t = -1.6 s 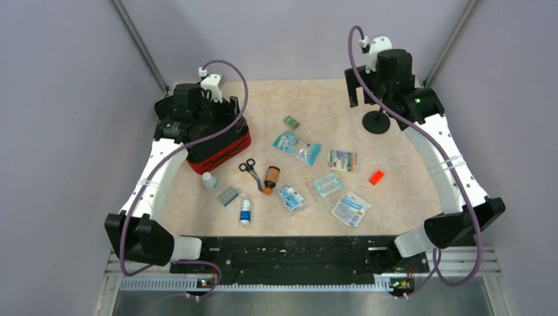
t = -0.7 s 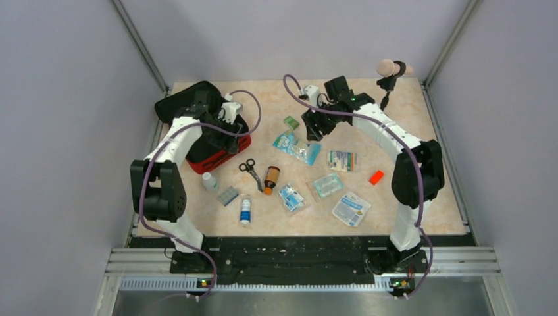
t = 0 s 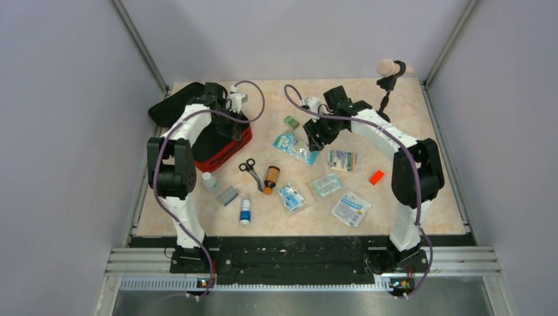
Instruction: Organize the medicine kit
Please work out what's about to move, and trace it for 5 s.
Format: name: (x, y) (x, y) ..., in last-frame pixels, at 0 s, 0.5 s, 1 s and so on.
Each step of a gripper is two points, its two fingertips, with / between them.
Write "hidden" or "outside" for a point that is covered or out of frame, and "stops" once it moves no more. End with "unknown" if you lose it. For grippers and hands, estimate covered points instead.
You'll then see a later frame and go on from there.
red and black medicine case: (203, 127) (209, 128) (215, 128) (221, 129) stops
long blue swab packet: (296, 148) (296, 148) (297, 148) (298, 148) (298, 146) (297, 134) (293, 107) (285, 96) (283, 95) (278, 100) (248, 113)
robot's left gripper: (238, 139)/(239, 139) (253, 122)/(253, 122) (268, 118)/(268, 118) (272, 120)/(279, 118) (247, 118)/(261, 109) (251, 117)/(263, 108) (267, 99)/(274, 95) (278, 94)/(282, 93) (275, 97)/(283, 93) (277, 98)/(277, 98) (242, 111)/(242, 111)
robot's right gripper: (310, 150)/(318, 142) (310, 152)/(319, 145) (314, 158)/(323, 151) (308, 149)/(318, 140) (304, 151)/(313, 145) (310, 148)/(310, 147) (303, 101)/(304, 101) (293, 102)/(293, 102) (291, 102)/(291, 102) (288, 108)/(298, 104) (298, 114)/(312, 110)

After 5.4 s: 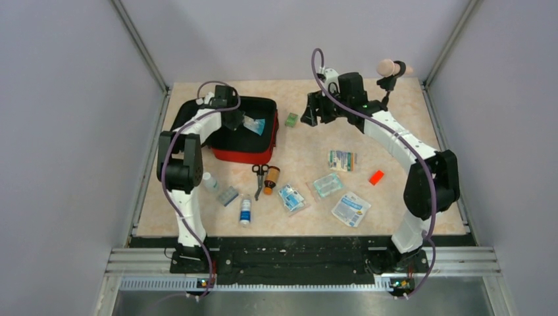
striped bandage pack: (342, 161) (342, 161) (342, 161) (342, 161) (342, 161) (342, 161) (341, 160) (339, 157) (339, 156) (339, 156) (334, 145)
robot's left gripper: (243, 122)/(243, 122) (251, 120)/(251, 120) (248, 126)/(253, 115) (239, 122)/(251, 104) (252, 100)/(266, 97) (241, 113)/(254, 108) (247, 114)/(258, 108) (252, 108)/(260, 103) (248, 110)/(259, 103) stops
robot's right gripper: (302, 119)/(316, 114) (307, 124)/(321, 118) (309, 129)/(323, 123) (315, 143)/(328, 133) (334, 166)/(342, 156) (339, 170)/(344, 163) (338, 171)/(341, 166) (336, 159)/(336, 158) (321, 136)/(334, 126) (325, 151)/(335, 147) (333, 157)/(335, 156)

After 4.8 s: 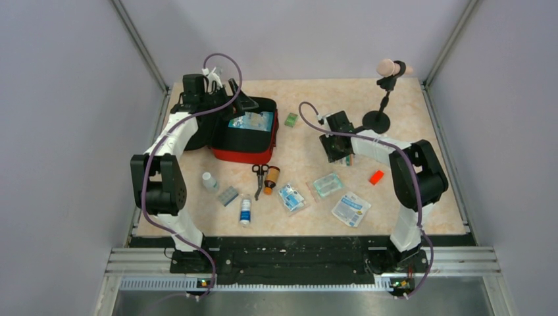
striped bandage pack: (339, 156) (324, 121) (304, 86) (292, 91) (283, 96) (273, 98) (255, 107) (252, 115) (253, 123) (255, 129) (255, 130)
robot's left gripper: (245, 113)/(257, 105) (245, 113)/(257, 105) (261, 107)/(272, 103) (273, 98)/(282, 99) (278, 102)/(283, 102) (274, 103)/(274, 103) (239, 108)/(239, 108) (246, 127)/(246, 127) (247, 134)/(247, 134) (232, 136)/(245, 135) (232, 97)/(246, 99)
robot's right gripper: (331, 159)/(338, 155) (329, 147)/(329, 147) (302, 91)/(303, 91) (285, 99)/(285, 99) (283, 99)/(283, 99) (286, 99)/(295, 97) (314, 101)/(323, 99) (314, 107)/(324, 105) (315, 115)/(324, 113) (319, 122)/(330, 119) (333, 163)/(342, 155)

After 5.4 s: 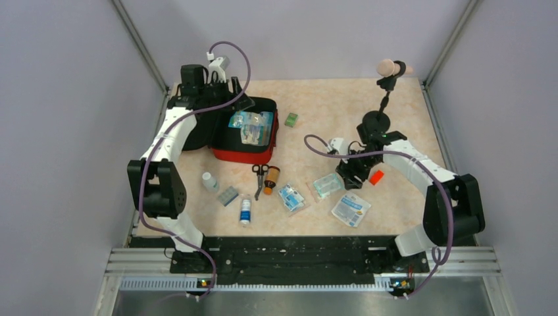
white and blue gauze packet: (350, 210) (351, 209) (351, 209) (350, 210) (349, 208) (344, 201) (337, 195) (334, 196) (334, 196) (333, 198) (327, 168)
robot's left gripper: (242, 101)/(253, 102) (244, 107)/(254, 107) (244, 107)/(254, 108) (245, 108)/(255, 108) (245, 113)/(255, 113) (245, 115)/(255, 114) (256, 116)/(266, 116) (259, 118)/(269, 118) stops
robot's right gripper: (346, 188)/(350, 176) (356, 208)/(358, 196) (351, 197)/(352, 193) (351, 191)/(353, 184) (360, 219)/(363, 198) (354, 204)/(357, 190) (353, 196)/(355, 192) (338, 183)/(349, 173) (338, 185)/(344, 178) (343, 191)/(345, 188) (345, 184)/(345, 184)

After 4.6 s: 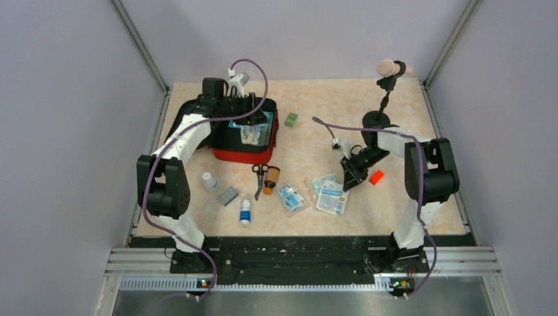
white and blue gauze packet: (332, 198) (326, 160) (314, 132) (302, 124) (303, 123) (303, 122) (303, 123) (303, 122) (271, 113) (240, 116) (236, 127)
robot's left gripper: (258, 119)/(269, 120) (259, 119)/(269, 120) (273, 108)/(278, 113) (291, 114)/(293, 121) (290, 119)/(293, 126) (292, 116)/(296, 126) (293, 110)/(298, 122) (297, 121)/(297, 121) (267, 112)/(267, 112) (228, 121)/(228, 121) (228, 130)/(228, 130)
robot's right gripper: (344, 190)/(345, 189) (342, 171)/(342, 171) (328, 122)/(329, 122) (314, 125)/(314, 125) (313, 123)/(314, 123) (313, 123)/(313, 123) (313, 123)/(313, 123) (313, 123)/(314, 122) (317, 131)/(329, 116) stops

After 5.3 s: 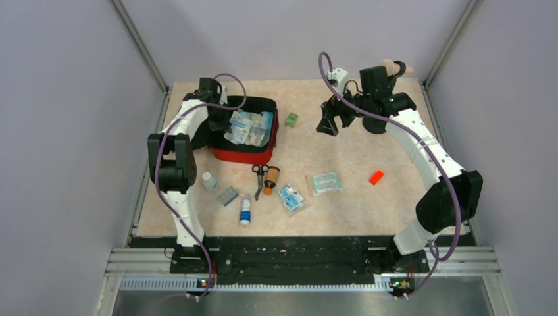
clear teal zip bag: (324, 183) (324, 183) (324, 183) (324, 183) (324, 183) (322, 180) (315, 166) (306, 153) (298, 144) (296, 140) (296, 138)
robot's left gripper: (230, 132)/(230, 132) (222, 132)/(230, 131) (215, 112)/(237, 112) (224, 76)/(247, 77) (232, 103)/(250, 102) (233, 104)/(251, 103) (249, 103)/(263, 110) (265, 122)/(268, 137) (285, 132)/(284, 144) (290, 130)/(289, 137) (289, 135)/(289, 135)
robot's right gripper: (317, 129)/(329, 114) (316, 130)/(329, 115) (319, 135)/(332, 122) (333, 170)/(336, 155) (344, 197)/(340, 182) (341, 187)/(341, 187) (326, 157)/(326, 156) (316, 151)/(316, 151) (308, 144)/(308, 144) (306, 142)/(306, 142) (305, 143)/(308, 136)

